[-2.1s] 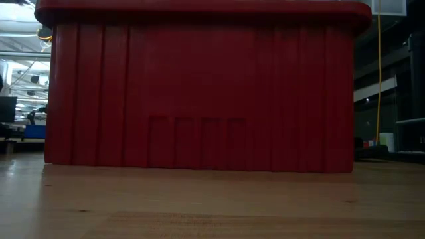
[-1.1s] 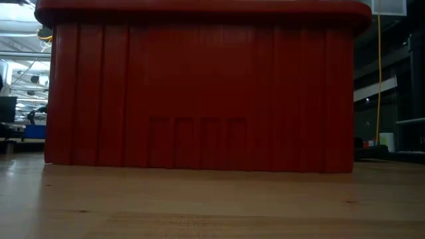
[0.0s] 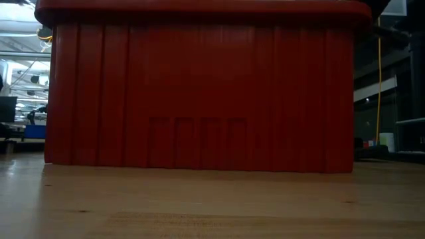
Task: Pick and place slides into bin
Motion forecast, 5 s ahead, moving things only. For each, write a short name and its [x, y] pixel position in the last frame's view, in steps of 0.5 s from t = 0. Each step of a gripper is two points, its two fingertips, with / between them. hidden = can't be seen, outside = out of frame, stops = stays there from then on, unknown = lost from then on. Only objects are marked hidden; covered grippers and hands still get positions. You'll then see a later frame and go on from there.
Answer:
black robot gripper: [351, 53]/[313, 49] [346, 59]/[310, 55] [345, 68]/[309, 63] [347, 84]/[311, 78] [346, 93]/[310, 87] [349, 102]/[313, 95] [354, 114]/[319, 107] [360, 126]/[324, 118] [358, 133]/[322, 126] [354, 142]/[321, 134] [353, 150]/[325, 143]

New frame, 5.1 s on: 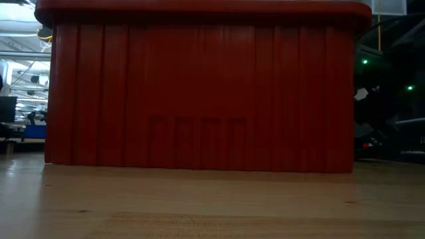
black slide sandal: [360, 152] [359, 151] [359, 148] [362, 134] [364, 125] hidden hidden hidden hidden hidden hidden
black robot gripper: [353, 151]/[325, 145] [348, 150]/[332, 146] [344, 146]/[337, 144] [349, 132]/[342, 130] [348, 111]/[341, 109] [337, 77]/[330, 75] [325, 43]/[319, 41] outside outside outside outside

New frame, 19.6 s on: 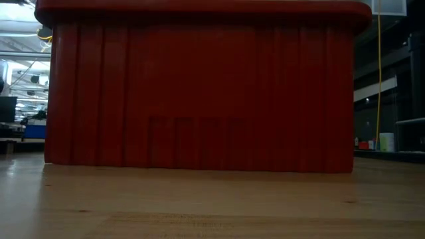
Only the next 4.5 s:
red plastic bin: [201, 85] [201, 85] [201, 85] [201, 85] [201, 85] [201, 85] [201, 85] [201, 85] [196, 84] [190, 82]

